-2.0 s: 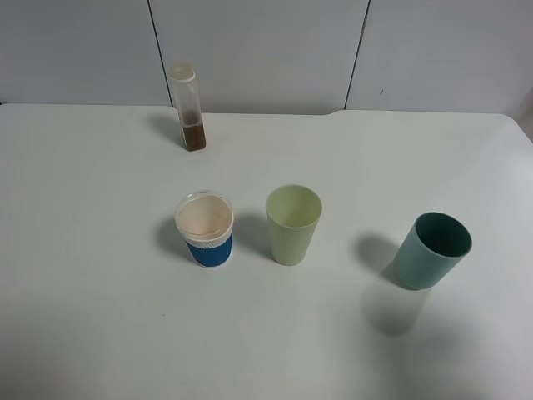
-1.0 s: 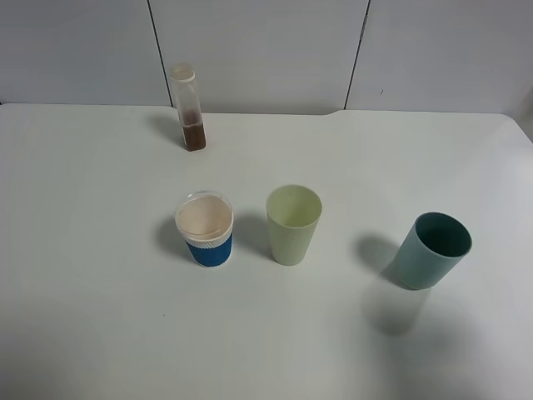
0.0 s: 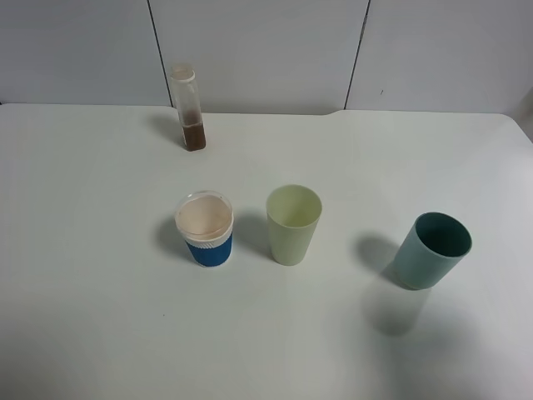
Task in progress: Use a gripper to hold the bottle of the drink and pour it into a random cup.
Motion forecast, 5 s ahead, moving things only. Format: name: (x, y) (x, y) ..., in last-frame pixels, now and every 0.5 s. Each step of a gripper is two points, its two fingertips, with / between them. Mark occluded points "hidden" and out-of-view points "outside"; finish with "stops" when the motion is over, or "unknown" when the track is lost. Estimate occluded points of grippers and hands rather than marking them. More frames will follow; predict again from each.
black two-finger gripper: outside outside outside outside outside outside outside (24, 173)/(22, 157) (58, 162)/(57, 148) (78, 161)/(76, 148) (135, 173)/(132, 160)

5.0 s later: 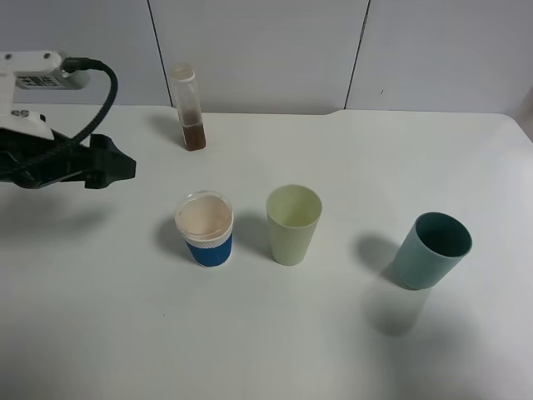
black two-finger gripper: (135, 173)/(132, 160) (182, 148)/(170, 126) (194, 143)/(170, 122) (195, 138)/(167, 121) (206, 130)/(174, 118) (213, 123)/(178, 114) (211, 122)/(174, 114) (214, 116)/(171, 110) (218, 113)/(170, 109) (214, 120)/(167, 117) (217, 119)/(164, 117)

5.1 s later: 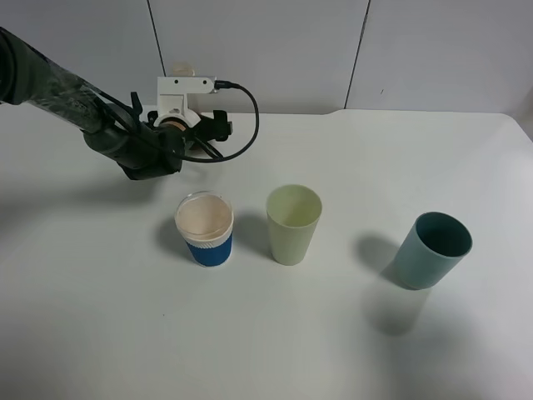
clear drink bottle with pink label: (188, 108) (191, 109) (198, 110) (195, 94) (184, 68) (171, 49) (161, 46) (171, 64) (181, 73) (192, 64) (198, 65)
black two-finger gripper: (217, 118)/(163, 117) (209, 116)/(173, 115) (210, 117)/(184, 113) (208, 102)/(180, 96) (199, 76)/(168, 69) (189, 56)/(153, 49) (182, 52)/(140, 46) (192, 73)/(151, 61) (198, 91)/(160, 69) (209, 84)/(171, 57) (213, 88)/(176, 55)

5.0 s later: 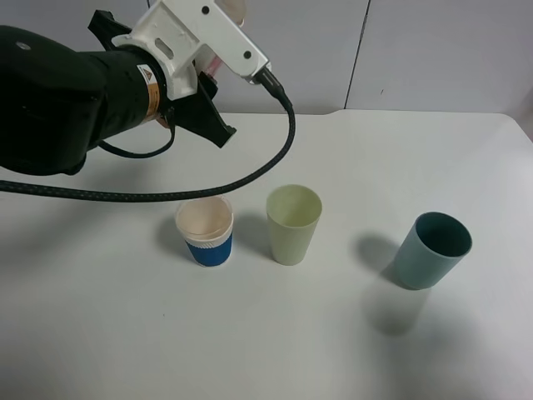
clear drink bottle with pink label: (198, 65) (219, 95) (232, 123) (229, 130) (230, 133) (242, 149) (240, 153) (235, 149) (235, 148) (232, 145) (229, 142)
black two-finger gripper: (213, 88)/(176, 55) (228, 124)/(193, 79) (237, 152)/(207, 94) (231, 157)/(212, 102) (228, 158)/(219, 106) (233, 173)/(235, 122) (232, 177)/(235, 127) (228, 173)/(233, 124) (227, 173)/(234, 124) (224, 170)/(232, 121) (221, 166)/(230, 119)

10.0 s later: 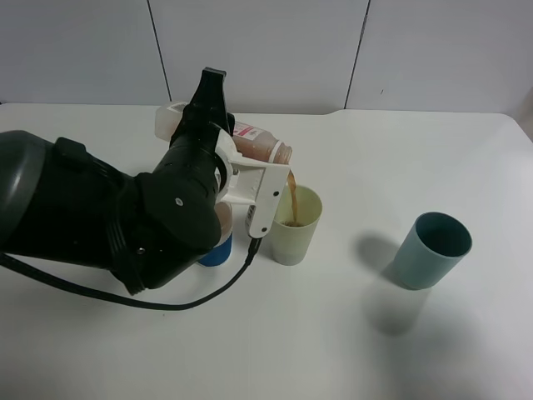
clear drink bottle with pink label: (222, 138) (221, 137) (218, 135) (218, 135) (217, 136) (219, 137) (220, 139) (221, 140) (224, 143) (232, 144) (236, 139)
black two-finger gripper: (213, 161)/(229, 116) (213, 160)/(229, 116) (210, 158)/(227, 114) (209, 158)/(228, 115) (208, 158)/(229, 115) (209, 159)/(231, 117) (210, 161)/(235, 119) (210, 162)/(236, 121) (213, 164)/(240, 125) (220, 166)/(237, 120) (225, 162)/(226, 107)

